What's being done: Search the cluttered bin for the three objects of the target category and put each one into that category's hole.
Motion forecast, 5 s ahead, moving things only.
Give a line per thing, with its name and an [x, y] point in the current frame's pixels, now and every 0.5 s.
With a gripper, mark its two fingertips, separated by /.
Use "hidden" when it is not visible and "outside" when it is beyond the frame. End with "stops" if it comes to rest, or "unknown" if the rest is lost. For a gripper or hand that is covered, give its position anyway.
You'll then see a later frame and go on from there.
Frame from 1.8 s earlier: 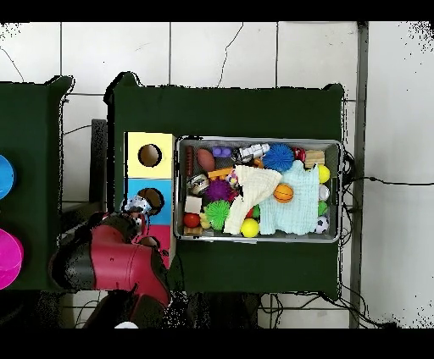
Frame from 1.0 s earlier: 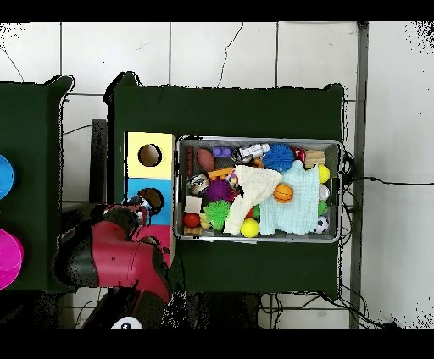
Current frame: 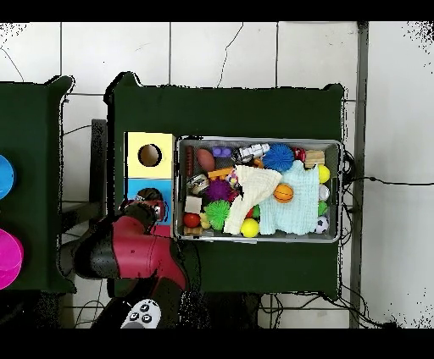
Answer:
gripper: [160, 192]/[160, 192] [158, 187]/[158, 187] [153, 186]/[153, 186] [146, 188]/[146, 188] [136, 191]/[136, 191] [128, 205]/[128, 205] [123, 213]/[123, 213] [126, 218]/[126, 218] [122, 222]/[122, 222] [125, 222]/[125, 222] [126, 218]/[126, 218]

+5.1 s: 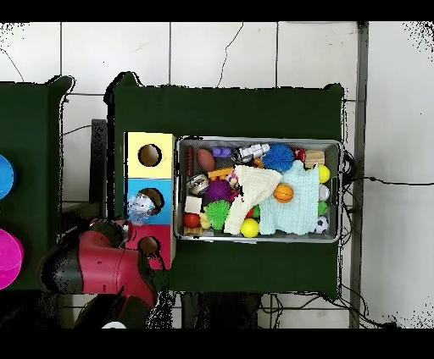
plastic-wrapped blue and white ball: [140, 207] [144, 205] hidden hidden hidden hidden [153, 198] stops
gripper: [128, 213]/[128, 213] [134, 208]/[134, 208] [142, 205]/[142, 205] [144, 204]/[144, 204] [141, 197]/[141, 197] [153, 182]/[153, 182] [205, 173]/[205, 173] [237, 169]/[237, 169] [248, 165]/[248, 165] [250, 162]/[267, 164] [247, 153]/[263, 153]

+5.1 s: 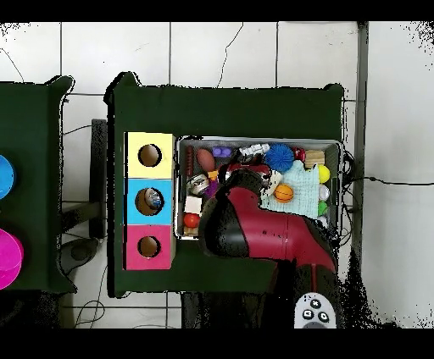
cream cloth: [250, 193] [250, 193] [250, 193] [251, 194] [254, 196] [255, 201] [254, 200] [238, 193] [220, 192] [216, 195] [216, 196]
gripper: [247, 152]/[263, 152] [240, 162]/[255, 162] [245, 173]/[259, 173] [252, 181]/[266, 181] [263, 191]/[276, 191] [269, 196]/[270, 196] [264, 194]/[264, 194] [235, 187]/[235, 187] [203, 190]/[203, 190] [186, 195]/[198, 191] [186, 190]/[199, 187]

